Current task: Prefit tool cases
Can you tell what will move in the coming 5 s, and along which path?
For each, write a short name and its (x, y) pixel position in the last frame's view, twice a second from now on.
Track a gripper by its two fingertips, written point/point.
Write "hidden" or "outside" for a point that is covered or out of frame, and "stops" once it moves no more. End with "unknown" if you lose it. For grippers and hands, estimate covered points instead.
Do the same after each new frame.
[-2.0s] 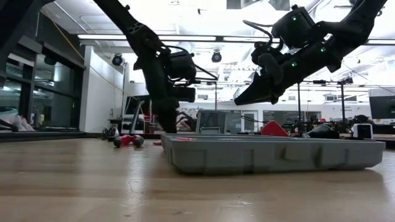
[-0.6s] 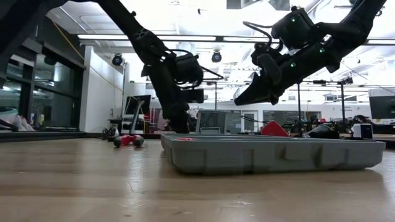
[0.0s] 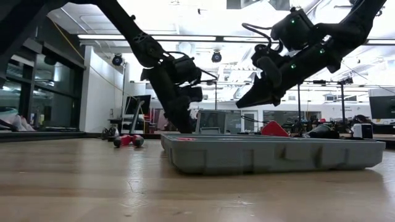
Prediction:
robot's left gripper: (192, 139)/(192, 139) (187, 133)/(187, 134) (180, 136)/(181, 136) (181, 143)/(181, 142) (185, 142)/(185, 142) (186, 142)/(186, 142) (189, 131)/(190, 130) (183, 130)/(185, 125) (186, 133)/(190, 122) (186, 139)/(190, 132) (191, 136)/(193, 131)
robot's right gripper: (237, 105)/(237, 105) (238, 107)/(238, 107) (220, 118)/(220, 118) (198, 135)/(198, 135) (196, 138)/(196, 138) (199, 139)/(199, 139) (203, 145)/(203, 145) stops

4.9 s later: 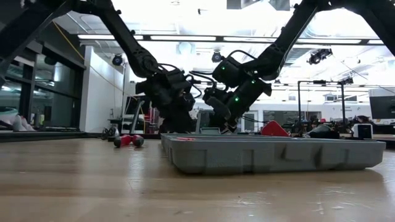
robot's left gripper: (191, 135)/(194, 129) (191, 136)/(193, 131) (183, 137)/(186, 133) (187, 136)/(190, 131) (189, 138)/(192, 134) (190, 137)/(190, 137) (189, 136)/(191, 133) (178, 143)/(186, 132) (191, 149)/(200, 137) (197, 140)/(198, 139) (193, 146)/(201, 134)

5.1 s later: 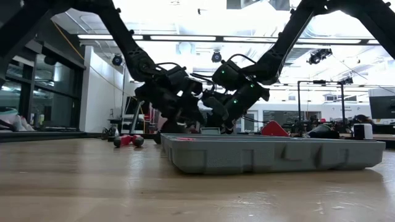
gray plastic tool case: (272, 153) (272, 153) (272, 153) (272, 153) (272, 153) (272, 153) (272, 153) (272, 153) (272, 153) (277, 155) (281, 157)
robot's left gripper: (191, 147)/(200, 134) (193, 147)/(203, 133) (192, 147)/(200, 135) (189, 149)/(197, 138) (189, 151)/(198, 139) (191, 149)/(200, 138) (190, 151)/(199, 141) (192, 153)/(200, 143) (192, 156)/(202, 145) (192, 148)/(201, 138) (191, 150)/(199, 142)
robot's right gripper: (202, 151)/(202, 151) (201, 150)/(201, 150) (201, 150)/(201, 150) (202, 146)/(202, 146) (200, 145)/(200, 145) (201, 136)/(201, 136) (218, 128)/(218, 128) (220, 136)/(220, 136) (225, 143)/(225, 143) stops

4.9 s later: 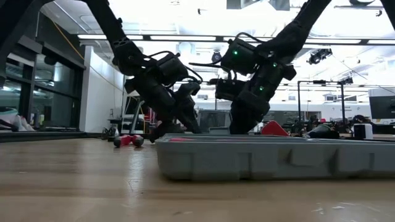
robot's left gripper: (191, 149)/(198, 141) (195, 149)/(203, 142) (209, 143)/(217, 136) (187, 147)/(195, 142) (193, 145)/(203, 139) stops
robot's right gripper: (226, 147)/(226, 147) (225, 139)/(225, 139) (230, 142)/(230, 142) (221, 139)/(221, 139) (222, 145)/(222, 145) (221, 144)/(221, 144) (220, 143)/(220, 143) stops

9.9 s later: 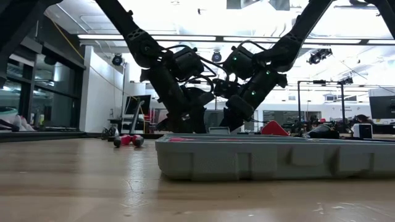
robot's left gripper: (197, 143)/(206, 140) (199, 142)/(207, 138) (193, 145)/(201, 137) (193, 143)/(200, 135) (194, 144)/(201, 135) (194, 144)/(202, 135) (197, 141)/(204, 132) (197, 140)/(205, 131) (198, 139)/(205, 128) (196, 140)/(204, 129) (196, 141)/(203, 131)
robot's right gripper: (215, 138)/(215, 138) (225, 134)/(225, 134) (226, 140)/(226, 140) (225, 146)/(225, 146) (220, 143)/(220, 143) (220, 143)/(220, 143) (220, 143)/(220, 143) (220, 143)/(220, 143) (219, 142)/(219, 142) (219, 141)/(219, 141) (225, 132)/(225, 132)

